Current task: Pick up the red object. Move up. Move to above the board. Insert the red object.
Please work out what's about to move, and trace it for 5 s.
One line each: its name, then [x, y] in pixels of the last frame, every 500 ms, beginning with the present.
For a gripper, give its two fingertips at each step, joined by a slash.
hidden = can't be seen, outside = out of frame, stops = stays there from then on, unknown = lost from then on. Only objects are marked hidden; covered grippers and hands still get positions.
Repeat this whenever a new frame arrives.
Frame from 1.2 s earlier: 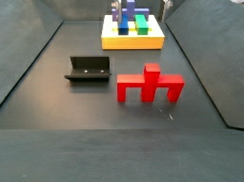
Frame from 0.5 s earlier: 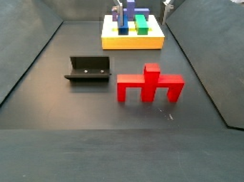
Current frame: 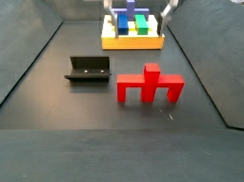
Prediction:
red three-legged block: [150, 83] [150, 83] [150, 83] [151, 80] [150, 78] [148, 77] [148, 70] [153, 38] [156, 3] hidden hidden
gripper: [118, 35]/[157, 34] [129, 62]/[164, 61] [132, 76]/[166, 75] [141, 75]/[157, 75] [142, 71]/[157, 71] [140, 70]/[156, 70] [139, 67]/[154, 67] [142, 26]/[162, 26] outside outside outside

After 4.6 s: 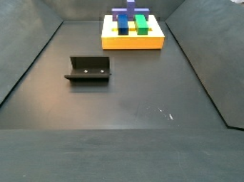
red three-legged block: hidden hidden hidden [135, 1] [132, 6] [131, 6] [132, 6] [132, 8] [132, 6] [132, 10] [133, 13]
gripper: outside outside outside outside outside outside outside outside outside outside [128, 7]/[138, 7]

